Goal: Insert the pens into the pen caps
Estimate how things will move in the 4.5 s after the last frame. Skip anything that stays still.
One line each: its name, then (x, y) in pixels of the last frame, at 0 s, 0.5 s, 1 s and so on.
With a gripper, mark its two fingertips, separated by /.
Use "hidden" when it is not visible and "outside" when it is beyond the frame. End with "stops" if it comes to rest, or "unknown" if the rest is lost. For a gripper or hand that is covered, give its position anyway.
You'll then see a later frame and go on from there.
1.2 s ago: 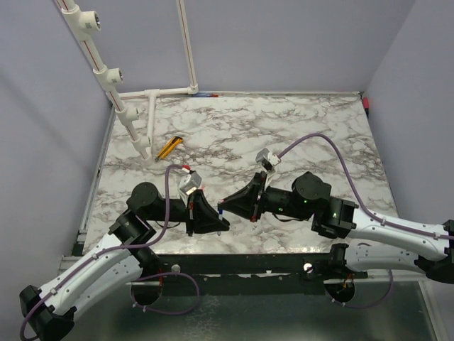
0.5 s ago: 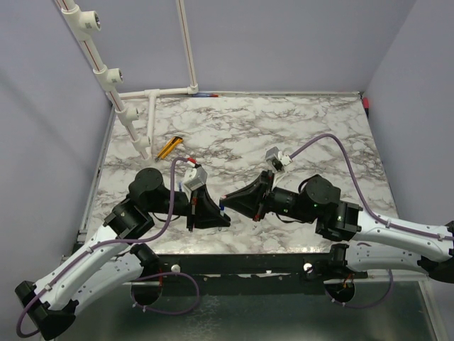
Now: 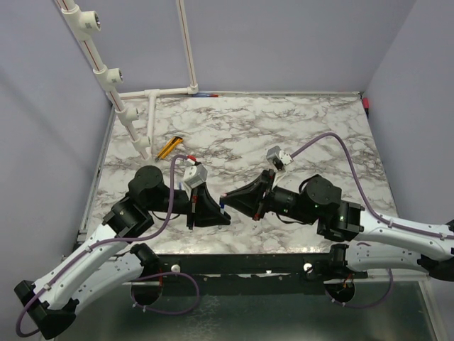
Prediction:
white pen: (221, 217) (216, 213) (214, 208) (211, 203) (208, 198) (207, 201) stops
blue pen cap: (223, 204) (216, 201) hidden hidden hidden hidden hidden hidden (211, 193) (211, 193)
robot's left gripper: (231, 218)/(231, 218) (227, 217)/(227, 217) (225, 208)/(225, 208) (219, 193)/(219, 193) (212, 200)/(212, 200) (206, 205)/(207, 205) (202, 197)/(214, 199) (202, 176)/(218, 180) (194, 173)/(210, 177) (188, 171)/(204, 176)
robot's right gripper: (221, 200)/(221, 200) (216, 211)/(219, 206) (232, 192)/(242, 185) (247, 196)/(261, 192) (252, 209)/(265, 204) (252, 211)/(267, 207) (252, 205)/(271, 201) (254, 186)/(280, 183) (269, 175)/(296, 176) (275, 171)/(303, 171)

